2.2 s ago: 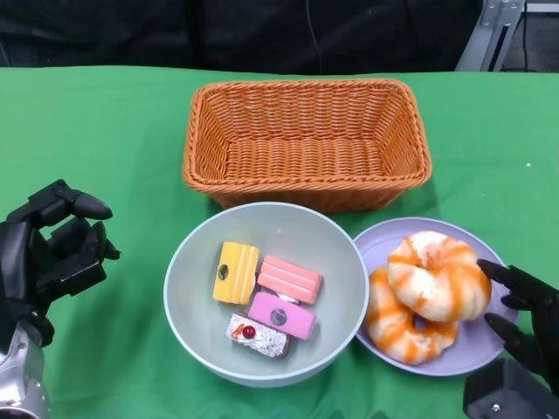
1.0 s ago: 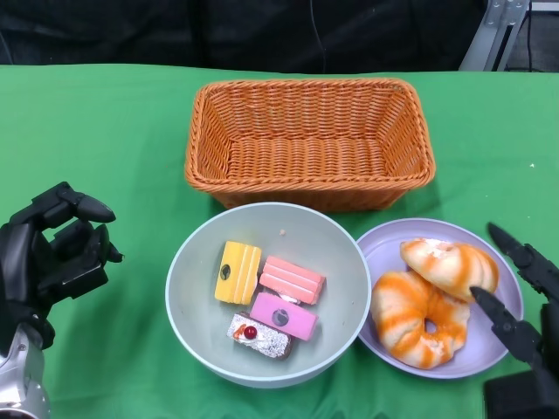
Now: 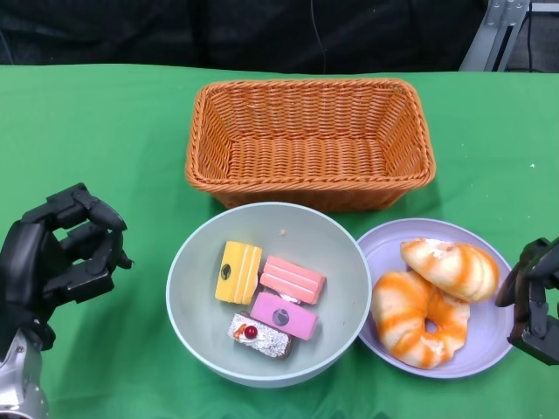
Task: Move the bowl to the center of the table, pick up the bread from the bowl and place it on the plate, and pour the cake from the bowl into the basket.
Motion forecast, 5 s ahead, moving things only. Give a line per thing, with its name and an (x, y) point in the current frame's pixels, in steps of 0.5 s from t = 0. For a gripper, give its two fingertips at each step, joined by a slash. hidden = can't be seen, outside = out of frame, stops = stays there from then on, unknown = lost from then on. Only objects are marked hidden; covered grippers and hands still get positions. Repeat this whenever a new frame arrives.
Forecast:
salmon pink striped cake: (292, 279) (292, 279) (292, 279) (292, 279) (292, 279) (292, 279) (292, 279) (292, 279) (292, 279) (292, 279) (281, 266)
purple-pink cake: (283, 316) (283, 316) (283, 316) (283, 316) (283, 316) (283, 316) (283, 316) (283, 316) (283, 316) (283, 316) (280, 304)
left robot hand: (116, 234)/(124, 228) (139, 248)/(152, 238) (166, 258)/(190, 238) (171, 291)/(217, 240) (145, 344)/(215, 285) (152, 375)/(213, 345) (159, 376)/(222, 343) (166, 378)/(231, 342) (173, 383)/(238, 346) (181, 393)/(243, 356) (196, 399)/(252, 366)
right robot hand: (519, 276)/(511, 273) (509, 262)/(504, 256) (504, 239)/(501, 233) (503, 224)/(500, 216) (500, 217)/(500, 208) (500, 216)/(499, 208) (495, 219)/(493, 212) (490, 222)/(487, 215) (486, 226)/(483, 219) (483, 231)/(480, 223) (479, 237)/(475, 230)

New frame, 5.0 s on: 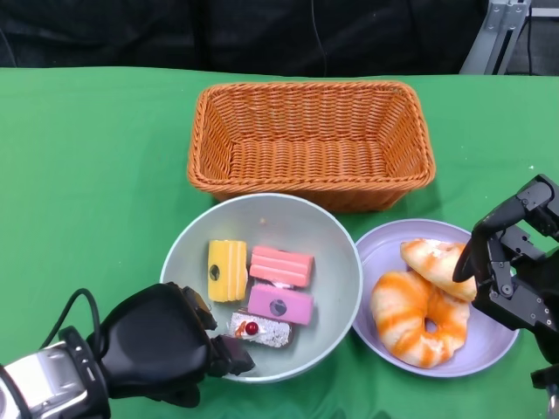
pale blue bowl: (261, 288) (260, 285) (264, 287) (269, 292) (280, 287) (300, 228) (340, 160) (371, 119) (388, 109) (361, 86) (339, 80)
yellow cake: (227, 271) (229, 260) (232, 267) (238, 275) (253, 273) (271, 220) (306, 159) (332, 131) hidden hidden hidden
salmon pink striped cake: (281, 266) (284, 255) (286, 267) (292, 281) (310, 280) (333, 223) (374, 159) hidden hidden hidden hidden
purple-pink cake: (280, 304) (282, 296) (282, 304) (285, 313) (298, 310) (318, 252) (356, 185) hidden hidden hidden hidden
chocolate cake with cherry: (261, 328) (263, 321) (263, 328) (264, 335) (272, 331) (290, 275) (326, 210) hidden hidden hidden hidden
left robot hand: (196, 399)/(252, 366) (198, 397)/(245, 371) (208, 382)/(242, 362) (214, 374)/(239, 357) (218, 368)/(239, 348) (237, 317)/(248, 286) (269, 253)/(276, 211) (306, 196)/(309, 135) (335, 170)/(332, 104) (342, 135)/(319, 74) (321, 107)/(293, 57)
right robot hand: (479, 237)/(475, 230) (476, 239)/(473, 231) (472, 241)/(469, 234) (469, 243)/(465, 235) (465, 243)/(462, 235) (462, 240)/(458, 232) (455, 239)/(451, 231) (439, 253)/(432, 246) (424, 266)/(417, 257) (415, 275)/(407, 266) (410, 282)/(402, 274)

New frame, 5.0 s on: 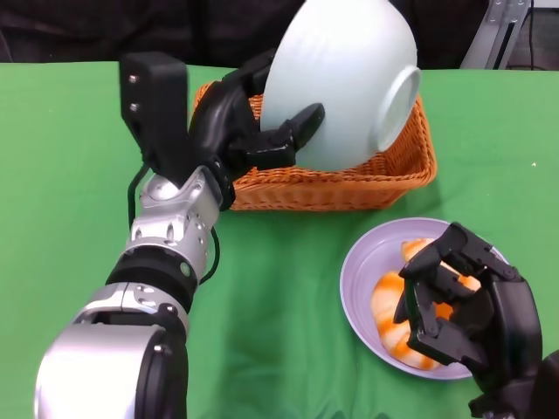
pale blue bowl: (339, 80) (342, 74) (346, 67) (345, 57) (349, 49) (338, 37) (299, 46) (243, 87) (215, 157) (226, 242) (244, 297)
left robot hand: (321, 107)/(293, 57) (317, 93)/(286, 56) (313, 78)/(279, 55) (310, 62)/(273, 48) (317, 59)/(279, 39) (308, 72)/(275, 25) (263, 124)/(243, 64) (215, 193)/(213, 153) (190, 266)/(203, 252) (184, 336)/(199, 333) (181, 371)/(195, 360)
right robot hand: (410, 282)/(402, 274) (408, 283)/(400, 275) (406, 285)/(398, 277) (404, 287)/(397, 279) (404, 288)/(396, 280) (406, 288)/(398, 280) (410, 287)/(403, 279) (416, 284)/(410, 276) (421, 283)/(416, 274) (431, 279)/(426, 271) (432, 278)/(427, 270)

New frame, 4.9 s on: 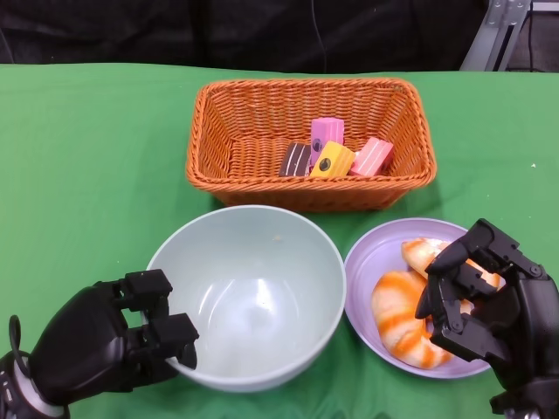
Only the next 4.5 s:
pale blue bowl: (244, 298) (243, 293) (242, 288) stops
left robot hand: (181, 368)/(192, 367) (180, 383)/(208, 335) (179, 398)/(224, 303) (199, 367)/(240, 259) (220, 289)/(235, 238) (205, 265)/(210, 265) (198, 273)/(202, 274) (192, 281)/(194, 283) (202, 261)/(205, 261) (209, 258)/(213, 260)
right robot hand: (432, 278)/(428, 270) (429, 278)/(425, 270) (426, 279)/(421, 270) (423, 280)/(418, 272) (422, 283)/(417, 275) (425, 288)/(420, 280) (428, 298)/(421, 289) (431, 307)/(423, 299) (424, 275)/(421, 267) (422, 266)/(420, 258)

